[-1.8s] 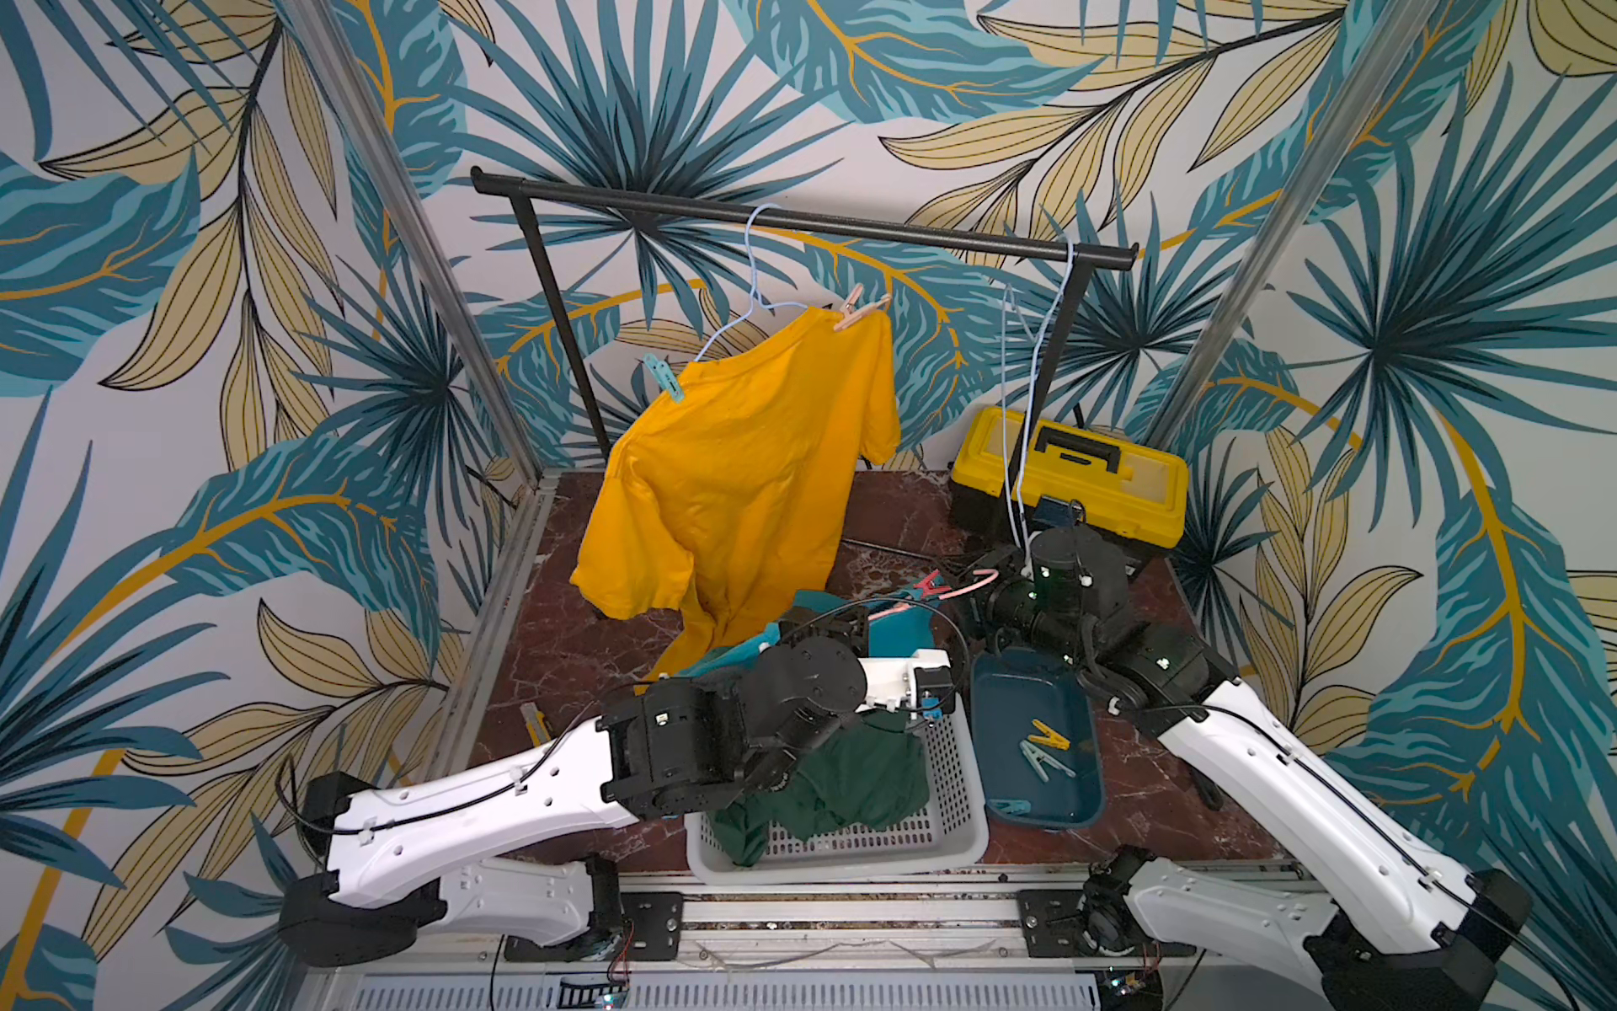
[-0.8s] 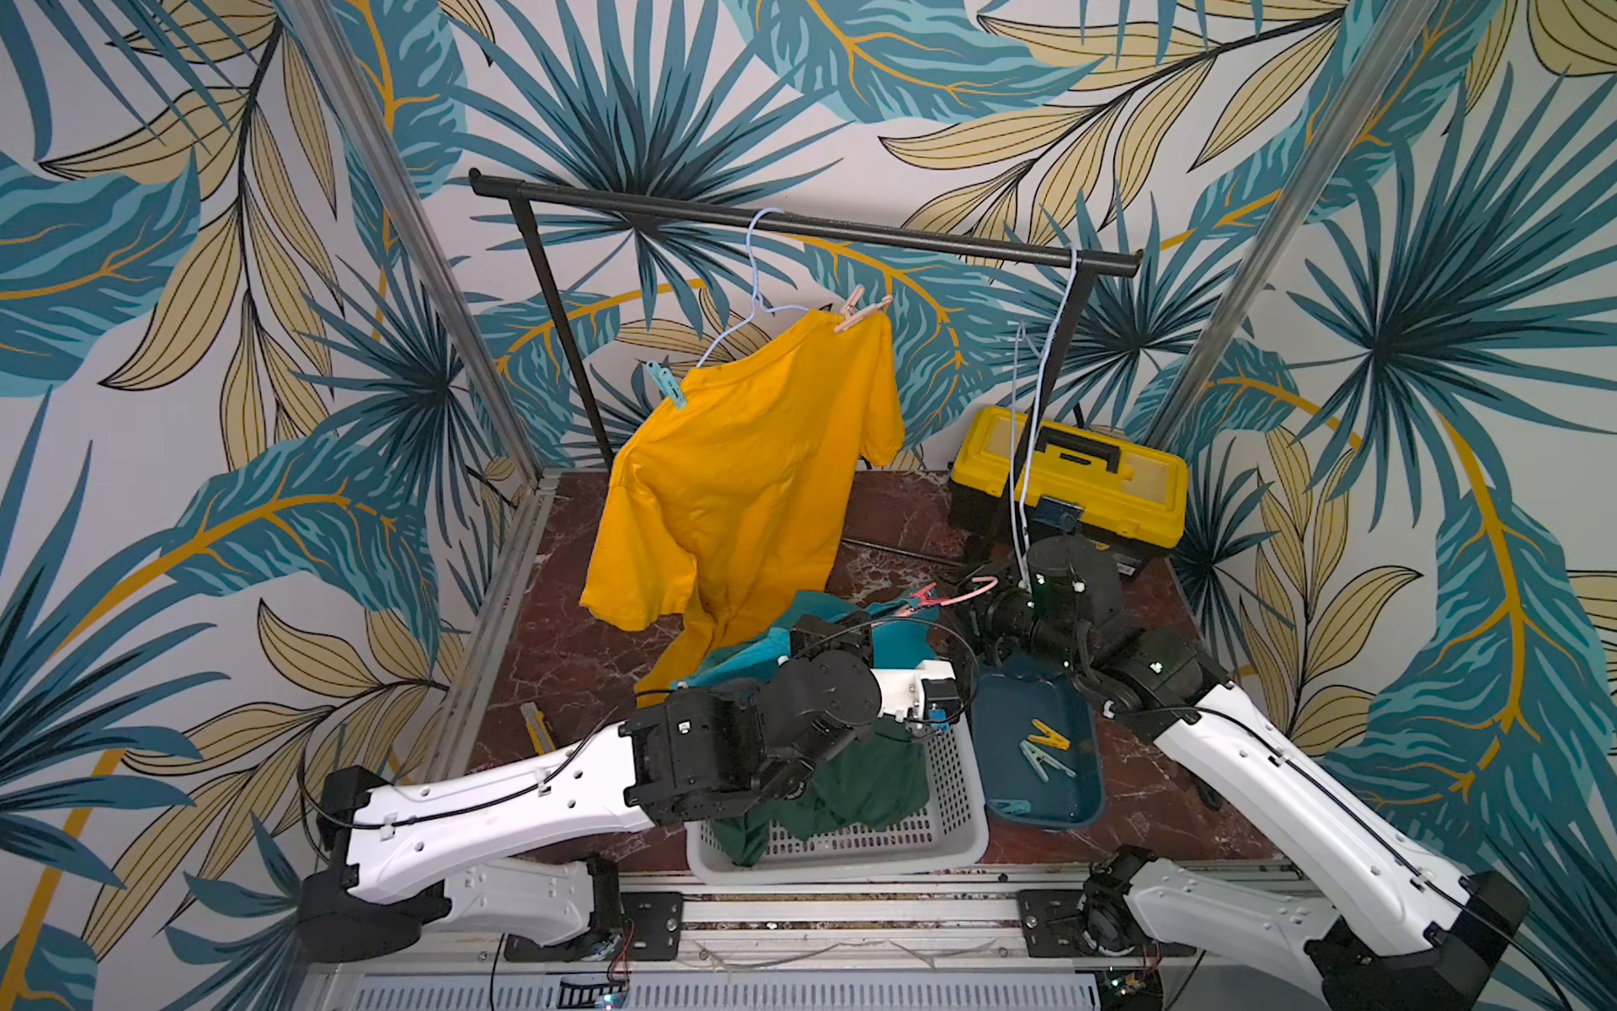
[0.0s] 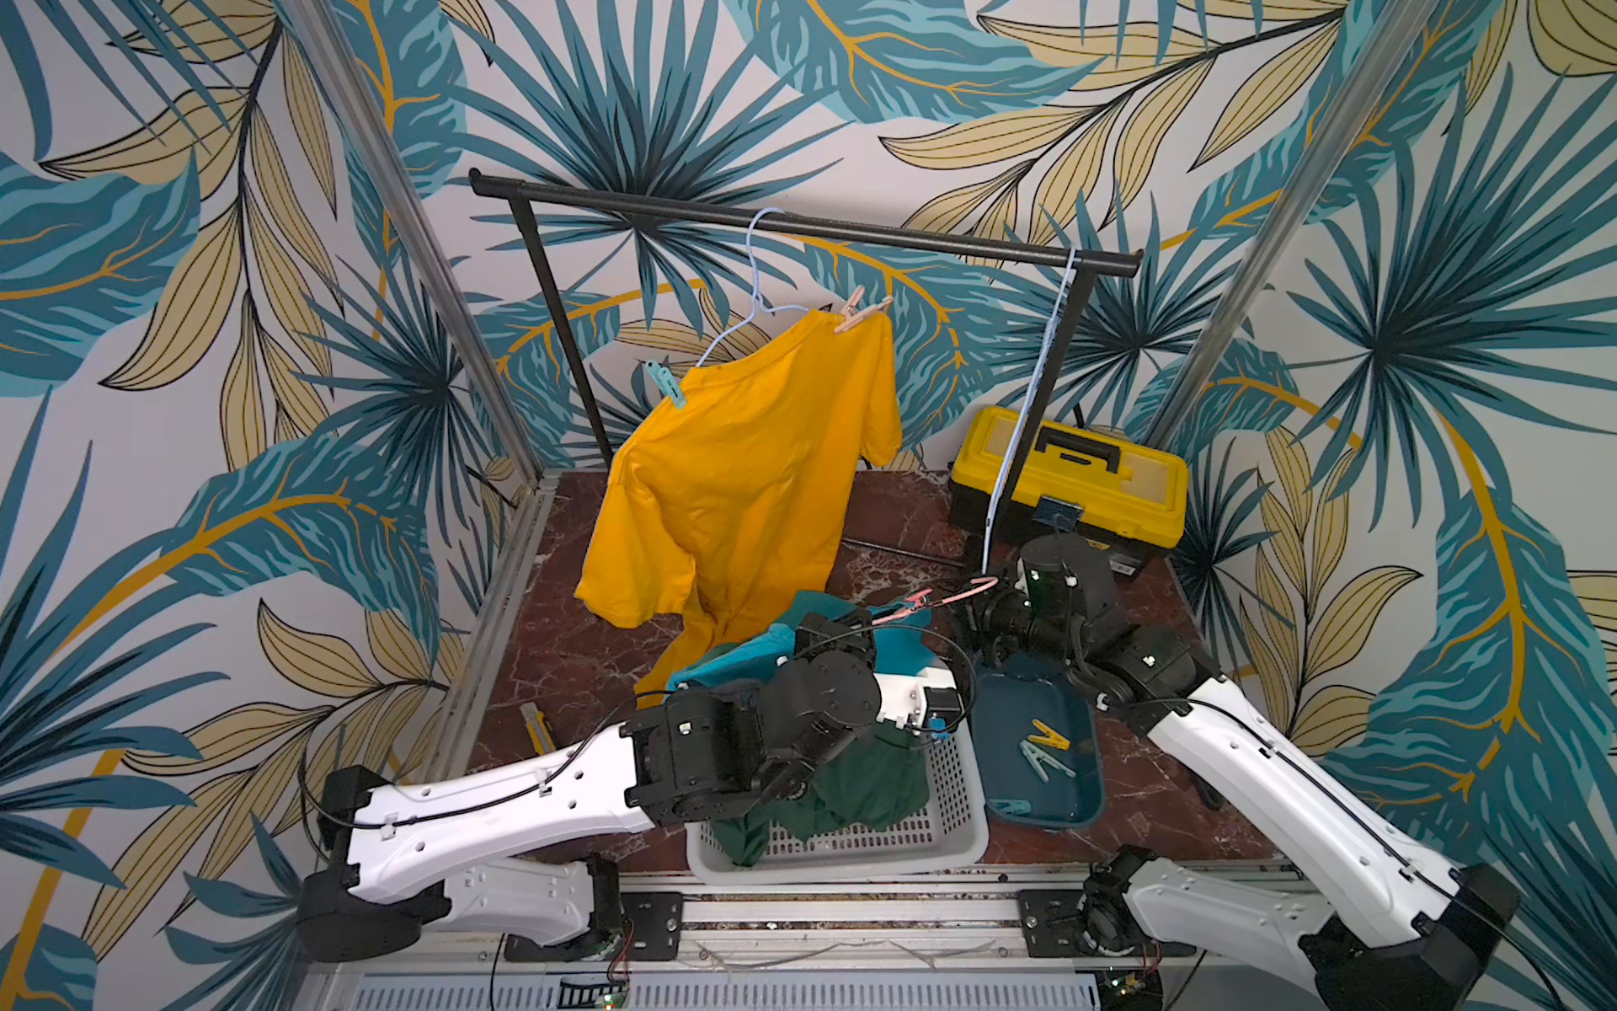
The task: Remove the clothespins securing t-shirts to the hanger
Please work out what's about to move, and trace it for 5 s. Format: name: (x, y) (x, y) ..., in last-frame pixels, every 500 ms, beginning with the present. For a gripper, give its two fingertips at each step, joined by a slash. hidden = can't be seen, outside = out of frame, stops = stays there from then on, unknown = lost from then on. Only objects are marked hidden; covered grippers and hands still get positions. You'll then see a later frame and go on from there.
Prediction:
red clothespin: (917, 602) (920, 607) (920, 602) (928, 604) (958, 616) (937, 622) (916, 629) stops
right gripper: (953, 584)/(950, 614) (958, 591)/(955, 622) (993, 598)/(989, 626) (973, 577)/(976, 612) (972, 561)/(970, 605) (966, 576)/(968, 623) (960, 591)/(966, 640) (953, 602)/(955, 655) (953, 594)/(940, 645) (947, 594)/(935, 634) (941, 606)/(934, 636)

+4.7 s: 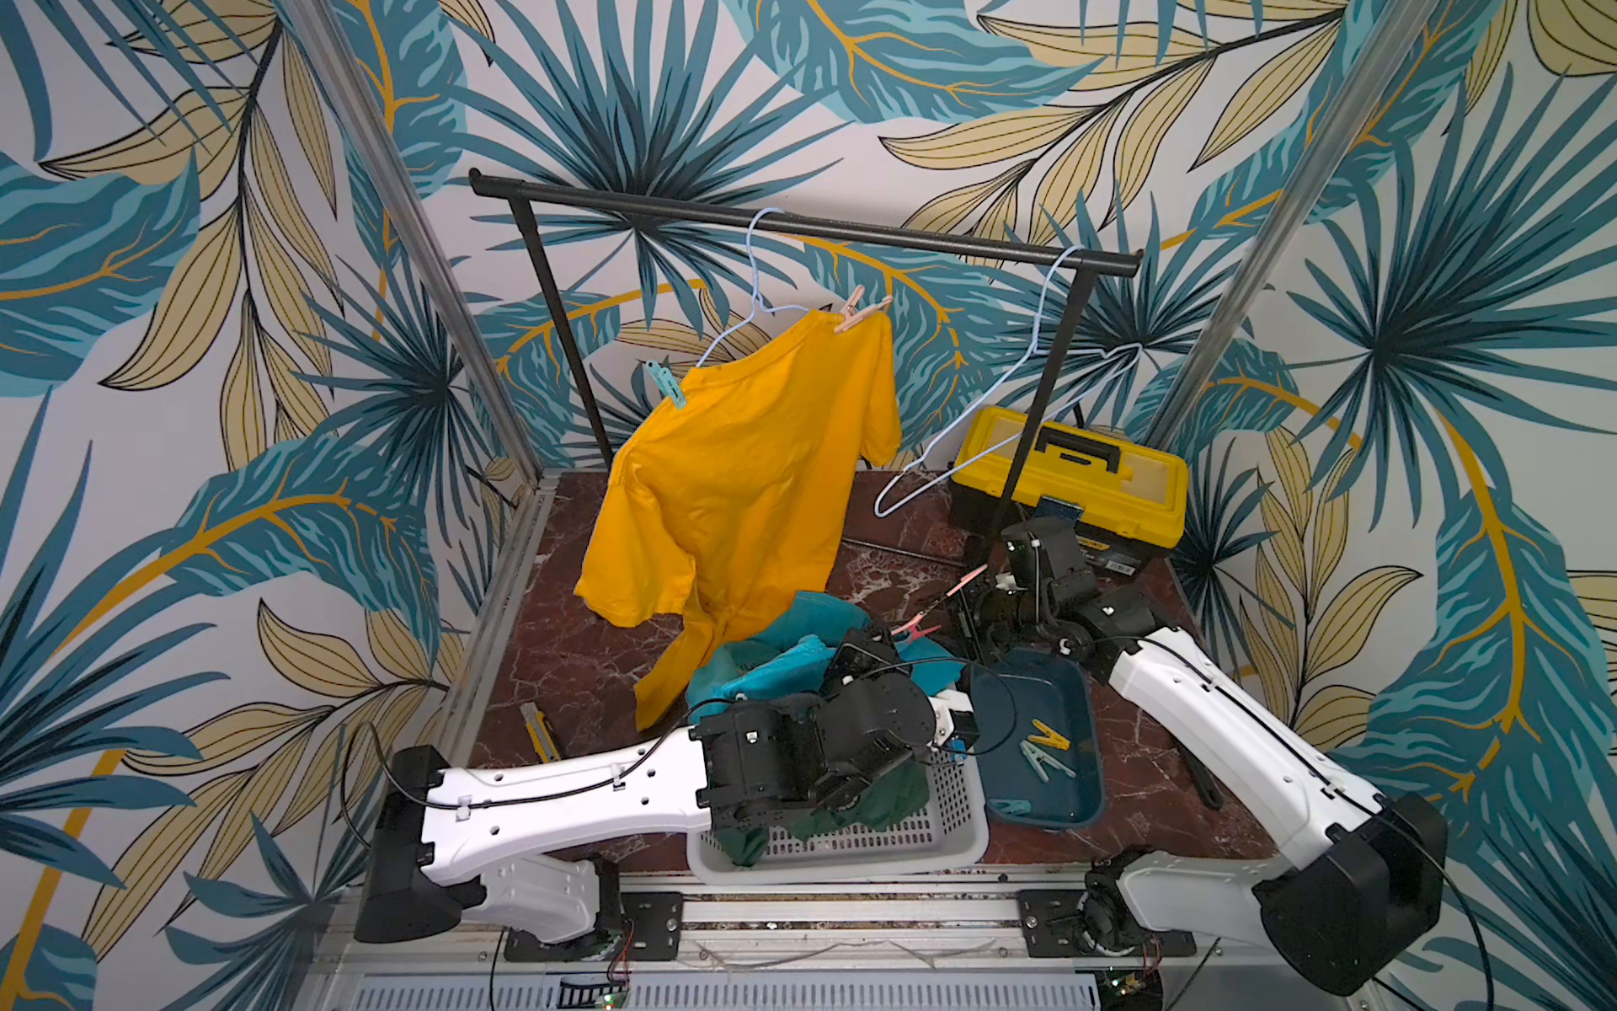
teal t-shirt: (811, 670) (809, 671) (806, 672) (806, 672) (807, 672) (808, 671) (830, 670) (842, 668) (831, 671) (850, 677) (875, 681)
pink wire hanger: (884, 642) (884, 647) (884, 651) (884, 657) (884, 657) (884, 652) (878, 624) (859, 586) (860, 598) (881, 614) (893, 618)
red clothespin: (915, 629) (915, 633) (915, 636) (952, 647) (1021, 693) (1025, 748) (1006, 766) stops
left gripper: (877, 637)/(887, 642) (878, 639)/(888, 644) (879, 642)/(889, 647) (882, 645)/(892, 650) (886, 642)/(896, 648) (890, 636)/(900, 641) (880, 607)/(890, 612) (858, 568)/(868, 573) (868, 572)/(878, 578) (889, 584)/(900, 589) (869, 567)/(902, 611)
right gripper: (945, 596)/(935, 634) (938, 613)/(934, 638) (931, 629)/(933, 641) (967, 640)/(969, 651) (1038, 682)/(1040, 694) (1073, 697)/(1075, 728) (1059, 646)/(1067, 690) (1023, 571)/(1042, 613) (968, 533)/(988, 569) (925, 531)/(938, 559) (918, 549)/(926, 564)

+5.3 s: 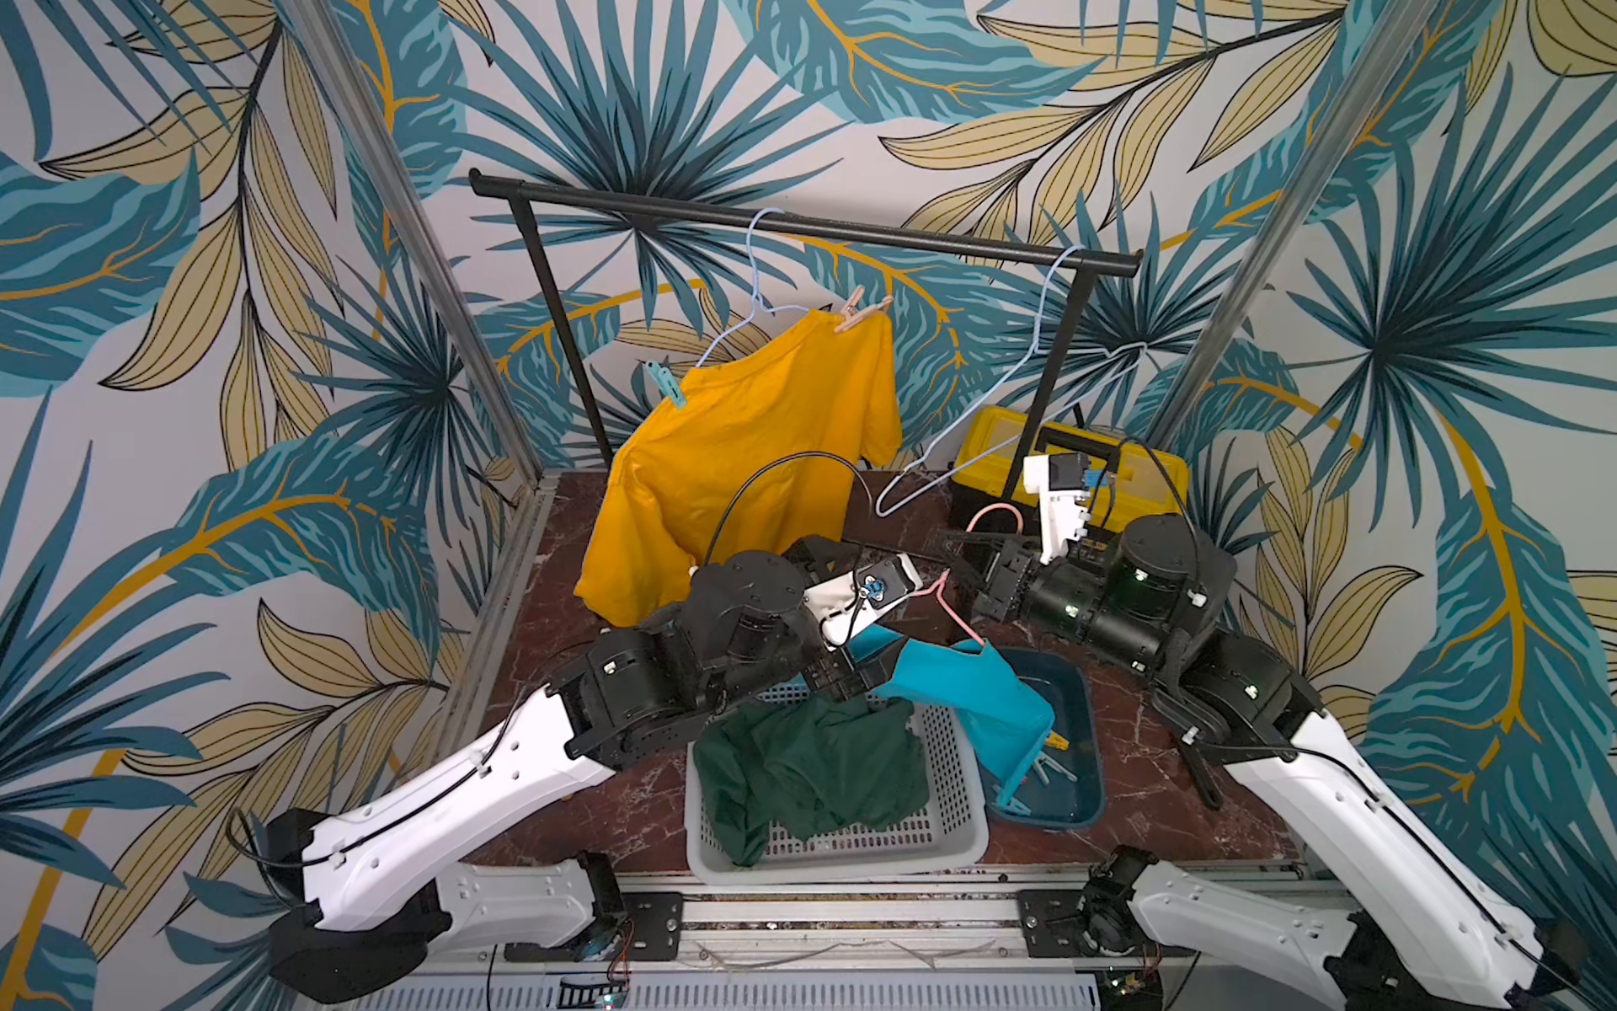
teal t-shirt: (922, 687) (879, 672) (889, 671) (889, 669) (889, 667) (905, 672) (910, 665) (920, 662) (887, 637) (911, 625) (958, 647)
pink wire hanger: (915, 624) (925, 632) (937, 637) (941, 638) (950, 642) (998, 665) (990, 655) (1001, 632) (957, 529) (1052, 476) (1127, 487)
left gripper: (839, 541)/(905, 645) (707, 586)/(791, 602) (679, 619)/(759, 651) (706, 635)/(754, 661) (690, 629)/(700, 634) (662, 624)/(672, 629) (695, 602)/(705, 607) (697, 594)/(707, 599) (694, 601)/(704, 606) (709, 575)/(719, 580) (735, 566)/(745, 571)
right gripper: (945, 566)/(950, 576) (970, 556)/(978, 571) (988, 561)/(993, 576) (993, 566)/(997, 581) (1006, 579)/(1008, 594) (1064, 604)/(1061, 619) (1054, 591)/(1051, 607) (1096, 594)/(1102, 604) (1060, 486)/(1071, 489) (1176, 461)/(1191, 459) (1259, 486)/(1275, 483)

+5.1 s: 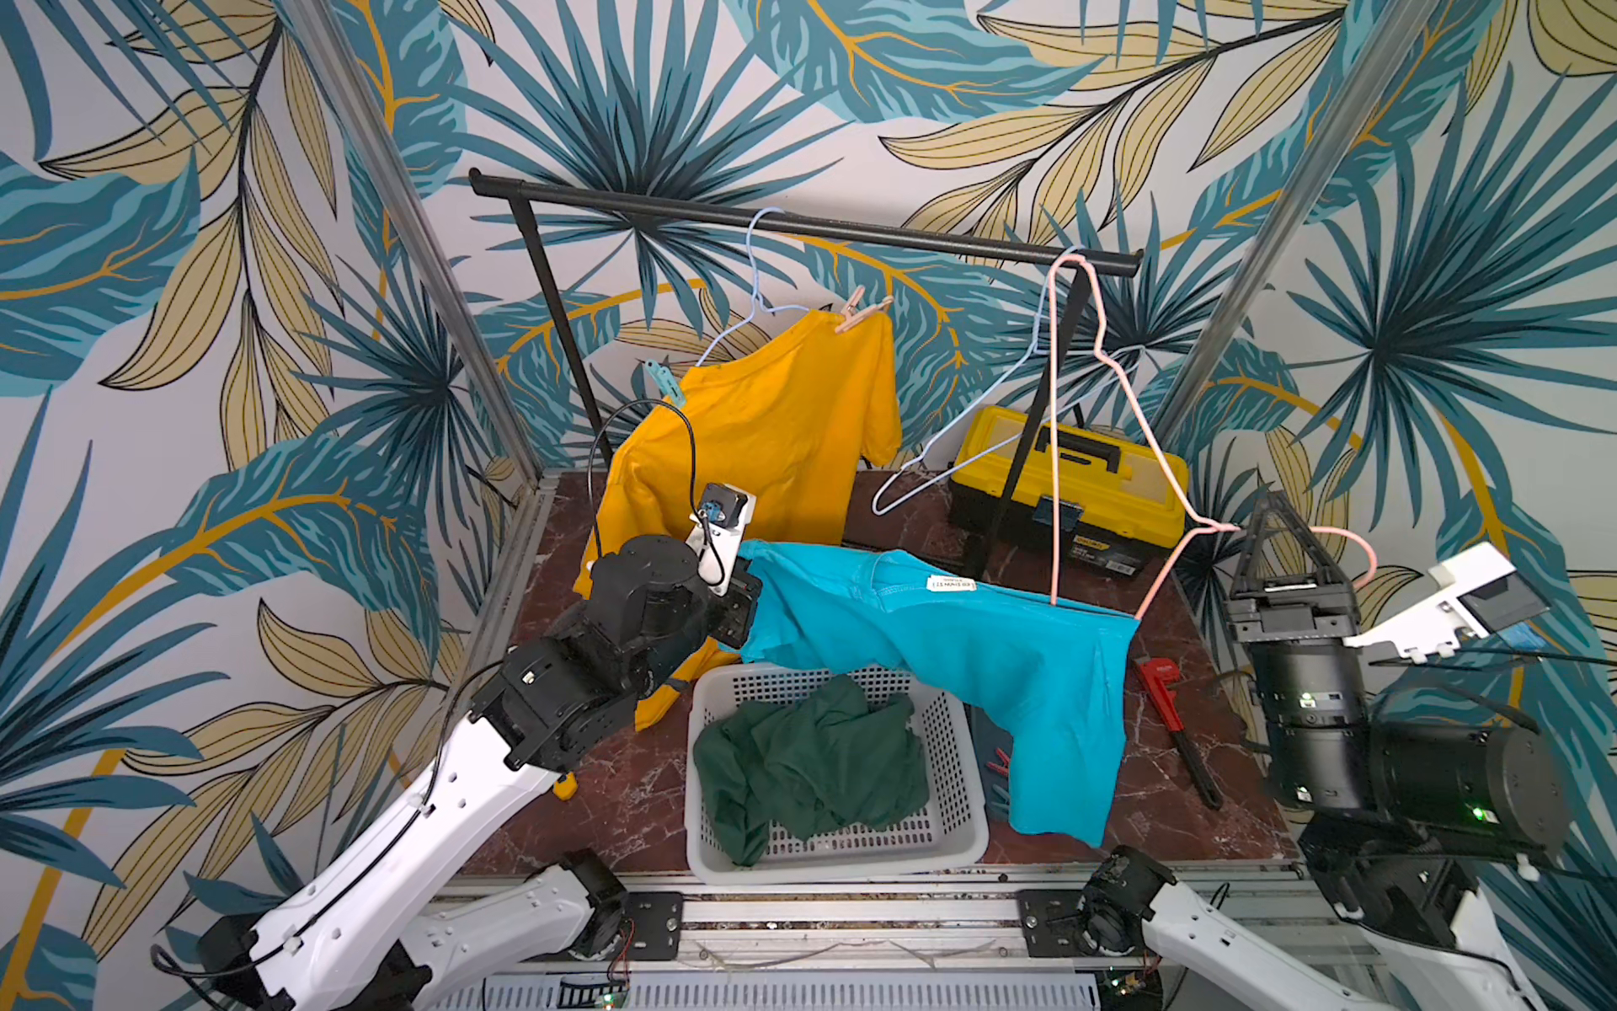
teal t-shirt: (965, 655) (884, 655) (864, 655) (820, 607) (776, 559) (771, 611) (775, 676) (797, 740) (819, 770) (837, 775) (831, 763)
pink wire hanger: (1127, 493) (1043, 397) (1114, 480) (1099, 543) (1084, 607) (1085, 610) (1080, 612) (1072, 614) (1066, 620) (1068, 651) (1042, 676)
left gripper: (740, 569)/(750, 574) (733, 576)/(743, 581) (730, 556)/(740, 561) (731, 487)/(742, 494) (733, 417)/(743, 427) (700, 474)/(710, 485) (738, 569)/(747, 580) (811, 661)/(819, 677) (852, 676)/(872, 713) (824, 593)/(874, 644) (824, 573)/(844, 602)
right gripper: (1258, 490)/(1273, 488) (1175, 387)/(1188, 384) (1251, 478)/(1266, 475) (1219, 526)/(1233, 523) (1188, 574)/(1200, 571) (1188, 574)/(1201, 572) (1180, 576)/(1193, 573) (1170, 573)/(1182, 570) (1162, 575)/(1175, 572) (1161, 602)/(1173, 599) (1114, 614)/(1125, 616)

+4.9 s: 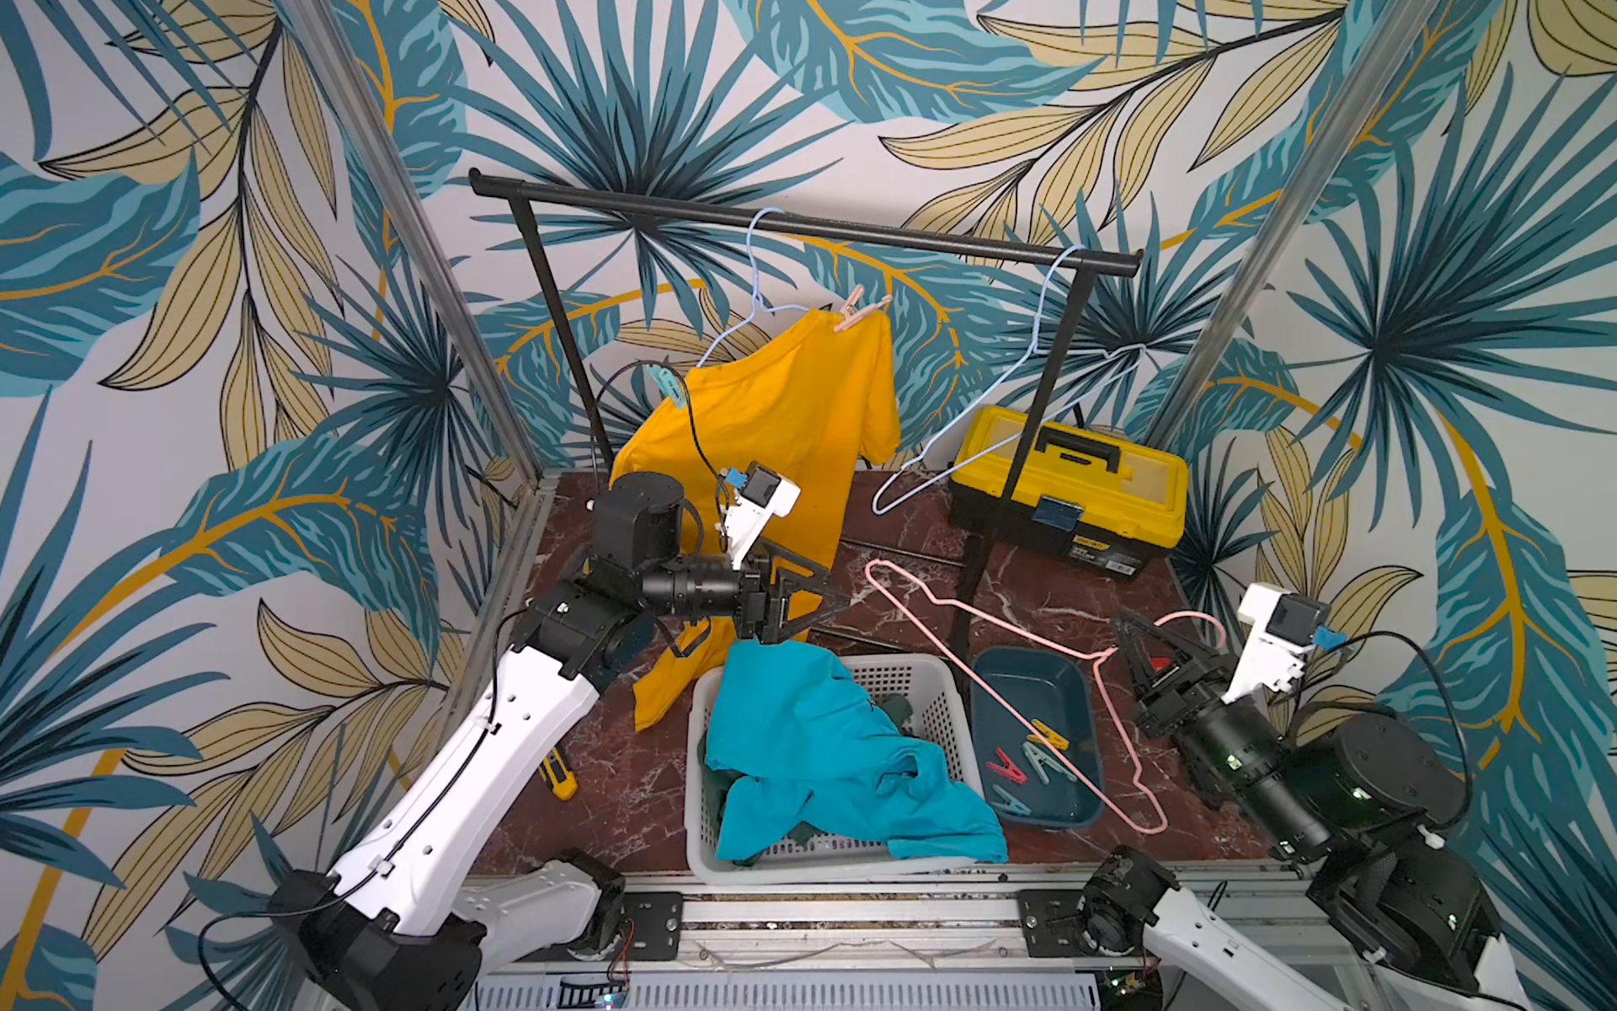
pink wire hanger: (1046, 677) (1024, 669) (1003, 661) (973, 646) (910, 603) (845, 573) (799, 532) (791, 457) (801, 366) (826, 359) (856, 372)
left gripper: (824, 571)/(844, 602) (827, 580)/(843, 602) (831, 589)/(842, 603) (823, 596)/(830, 604) (769, 596)/(773, 606) (718, 596)/(722, 605) (675, 575)/(678, 584) (661, 511)/(665, 521) (664, 427)/(670, 437) (708, 400)/(713, 410) (743, 409)/(748, 419)
right gripper: (1117, 614)/(1127, 609) (1104, 615)/(1118, 642) (1091, 616)/(1109, 674) (1083, 617)/(1102, 700) (1089, 619)/(1103, 702) (1064, 610)/(1077, 691) (1046, 604)/(1059, 682) (1043, 605)/(1055, 682) (1038, 607)/(1048, 682) stops

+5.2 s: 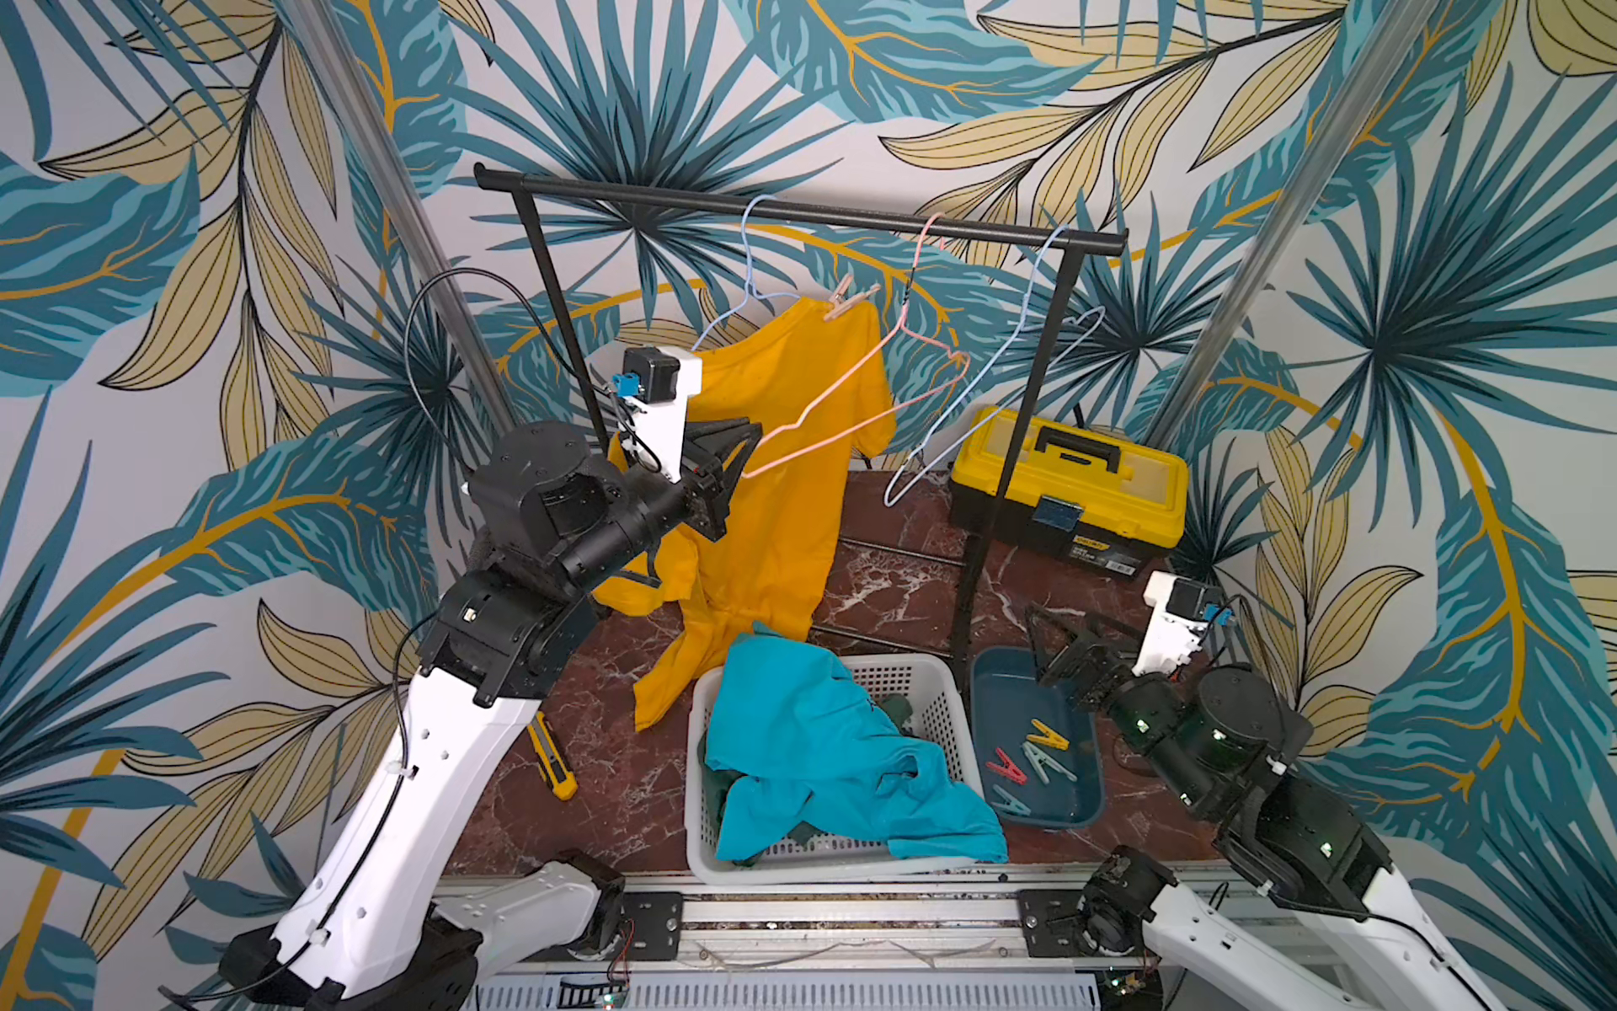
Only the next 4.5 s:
pink wire hanger: (869, 382) (947, 379) (879, 394) (903, 401) (914, 403) (907, 401) (913, 394) (929, 389) stops
left gripper: (755, 422)/(760, 432) (710, 463)/(786, 505) (685, 468)/(765, 503) (655, 464)/(742, 487) (639, 434)/(725, 446) (646, 362)/(719, 366) (661, 311)/(718, 316) (684, 307)/(724, 320) (699, 323)/(727, 336) (730, 339)/(738, 349)
right gripper: (1028, 607)/(1038, 680) (1028, 607)/(1038, 680) (1011, 604)/(1023, 675) (1018, 618)/(1033, 687) (1016, 619)/(1028, 685) (997, 600)/(1003, 661) (974, 582)/(977, 640) (951, 564)/(954, 619) (933, 545)/(938, 594) (947, 551)/(950, 599)

